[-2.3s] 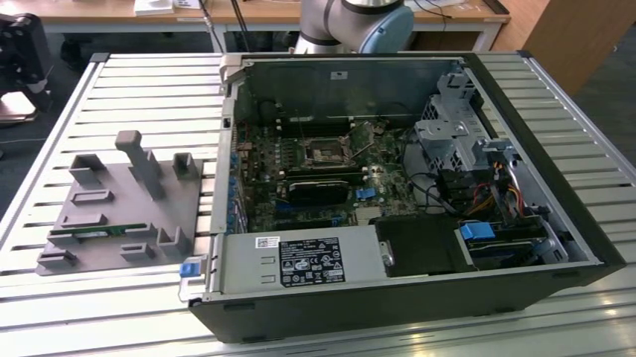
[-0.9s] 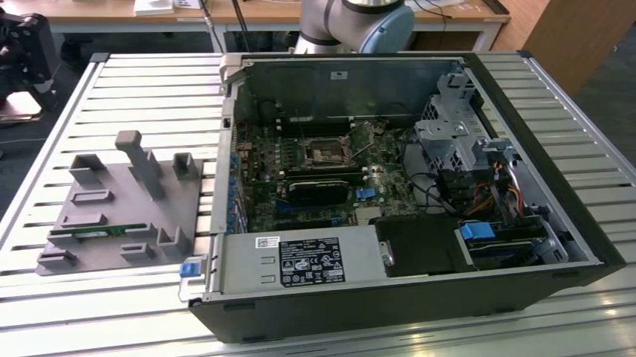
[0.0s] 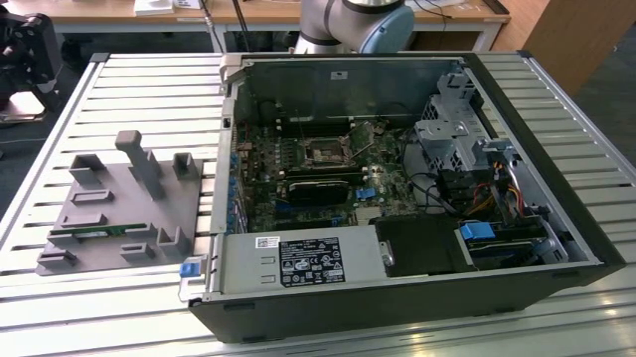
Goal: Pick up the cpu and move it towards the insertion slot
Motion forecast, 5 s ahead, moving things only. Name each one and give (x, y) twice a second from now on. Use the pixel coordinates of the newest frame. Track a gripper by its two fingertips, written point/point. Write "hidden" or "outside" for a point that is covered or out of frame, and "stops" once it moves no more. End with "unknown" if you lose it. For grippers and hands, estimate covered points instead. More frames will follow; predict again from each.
silver square cpu: (21, 106) (23, 106) (24, 106) (26, 106) (27, 106) (29, 106) (31, 106) (32, 106) (35, 106) (37, 106) (41, 106)
gripper: (49, 105)/(5, 107) (51, 105)/(7, 107) (52, 105)/(9, 107) (54, 105)/(10, 107) (55, 105)/(12, 107) (57, 105)/(13, 107) (58, 105)/(15, 107) (60, 105)/(17, 107) (62, 105)/(19, 107) stops

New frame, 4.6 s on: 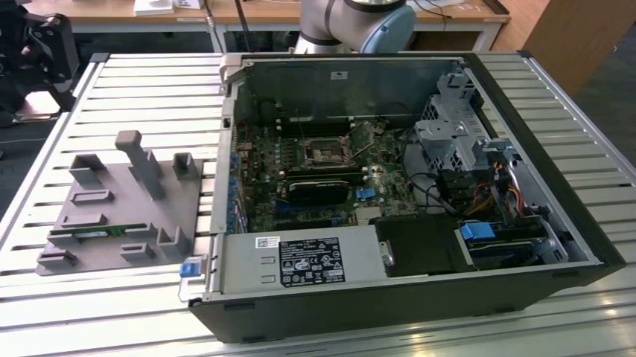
silver square cpu: (38, 106) (42, 106) (45, 106) (49, 105) (53, 105) (60, 105) (67, 105) (75, 104) (81, 104) (87, 103) (94, 103)
gripper: (64, 105)/(21, 107) (66, 105)/(23, 107) (67, 105)/(25, 107) (70, 105)/(27, 106) (78, 104)/(35, 106) (87, 104)/(45, 106) (94, 104)/(52, 106) (100, 104)/(58, 105) (106, 104)/(64, 105) (112, 103)/(71, 105) (118, 103)/(77, 105)

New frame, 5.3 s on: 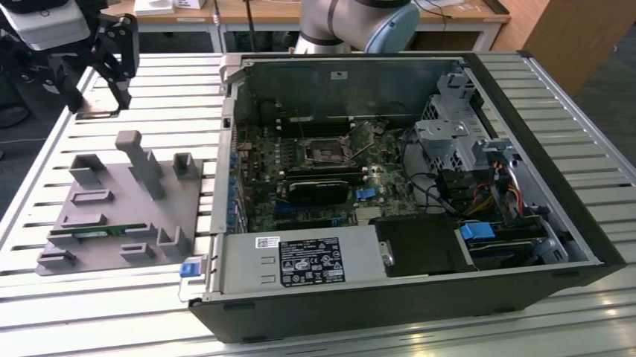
silver square cpu: (97, 103) (102, 103) (107, 103) (112, 103) (117, 102) (123, 102) (128, 102) (134, 102) (140, 102) (145, 102) (150, 102)
gripper: (122, 103)/(80, 105) (127, 103)/(86, 105) (132, 103)/(91, 105) (137, 103)/(96, 104) (142, 103)/(101, 104) (147, 102)/(106, 104) (152, 102)/(112, 104) (158, 102)/(118, 104) (164, 102)/(124, 104) (169, 102)/(129, 103) (173, 102)/(133, 103)

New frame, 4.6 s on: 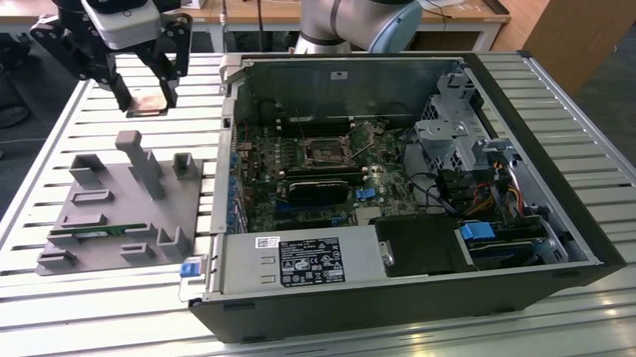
silver square cpu: (146, 102) (151, 102) (155, 102) (159, 101) (164, 101) (169, 101) (175, 101) (179, 101) (182, 101) (185, 100) (188, 100)
gripper: (170, 102)/(130, 103) (174, 102)/(134, 103) (177, 101)/(137, 103) (181, 101)/(141, 103) (187, 101)/(147, 103) (193, 101)/(154, 103) (197, 101)/(158, 102) (201, 101)/(162, 102) (204, 101)/(165, 102) (207, 101)/(169, 102) (210, 100)/(172, 102)

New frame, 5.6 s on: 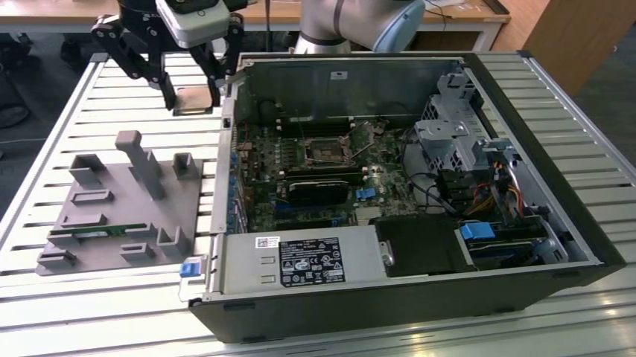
silver square cpu: (192, 100) (195, 100) (201, 100) (207, 99) (212, 99) (216, 99) (220, 99) (223, 99) (227, 99) (231, 98) (235, 98)
gripper: (214, 100)/(175, 102) (217, 100)/(178, 102) (223, 100)/(184, 102) (229, 100)/(190, 101) (233, 100)/(195, 101) (237, 100)/(199, 101) (241, 100)/(203, 101) (244, 100)/(207, 101) (248, 99)/(210, 101) (252, 99)/(214, 101) (256, 99)/(218, 101)

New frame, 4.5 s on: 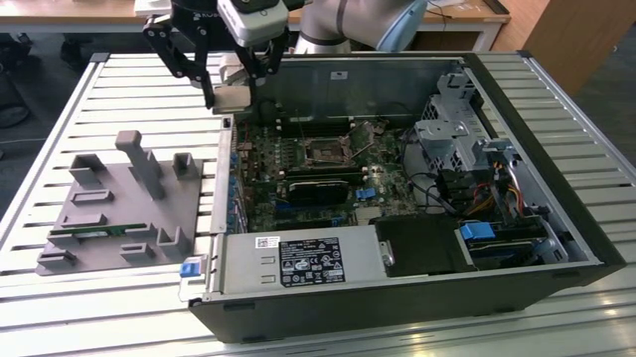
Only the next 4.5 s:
silver square cpu: (231, 98) (235, 98) (240, 98) (246, 98) (254, 96) (263, 95) (270, 94) (275, 93) (281, 92) (285, 91)
gripper: (252, 99)/(214, 101) (256, 99)/(218, 101) (260, 99)/(223, 101) (266, 99)/(229, 100) (275, 99)/(238, 100) (283, 97)/(246, 98) (289, 95)/(253, 96) (295, 93)/(259, 95) (301, 93)/(265, 94) (304, 91)/(269, 92)

